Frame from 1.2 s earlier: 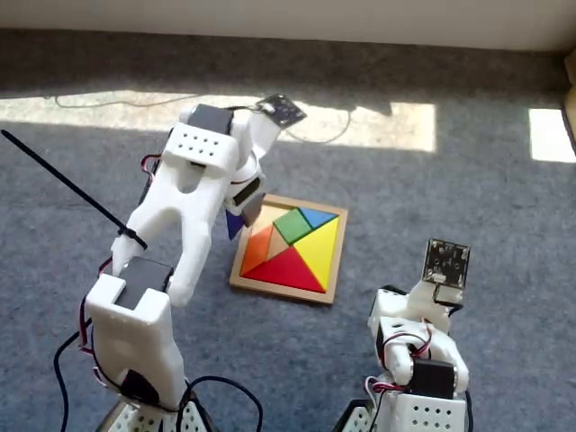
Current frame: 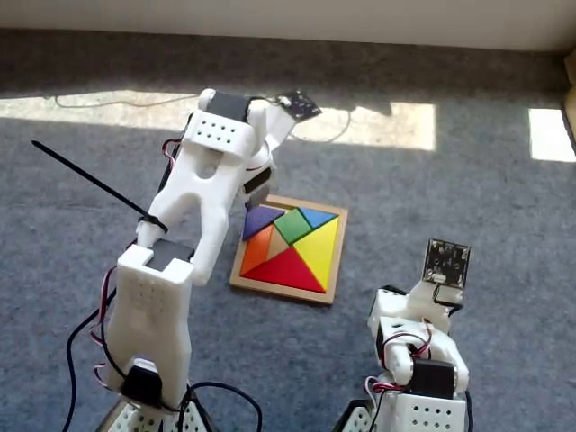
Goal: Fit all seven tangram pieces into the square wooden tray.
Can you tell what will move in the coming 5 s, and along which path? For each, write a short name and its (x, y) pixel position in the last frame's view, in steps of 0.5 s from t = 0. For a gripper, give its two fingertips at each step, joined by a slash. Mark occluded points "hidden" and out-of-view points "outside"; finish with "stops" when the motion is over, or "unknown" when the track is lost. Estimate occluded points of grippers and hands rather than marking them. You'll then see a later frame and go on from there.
left gripper: (241, 204)/(249, 210) (249, 207)/(255, 210) (255, 209)/(261, 212) (255, 198)/(262, 201) (245, 207)/(253, 210) (220, 243)/(228, 246) (189, 276)/(196, 279) (176, 297)/(183, 300) (169, 306)/(176, 308) (162, 312)/(169, 314) (158, 318)/(165, 320)

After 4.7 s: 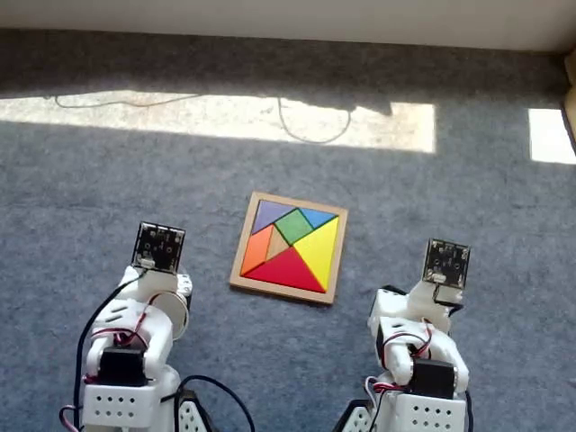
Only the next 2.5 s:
right gripper: (405, 317)/(413, 319) (399, 324)/(407, 325) stops

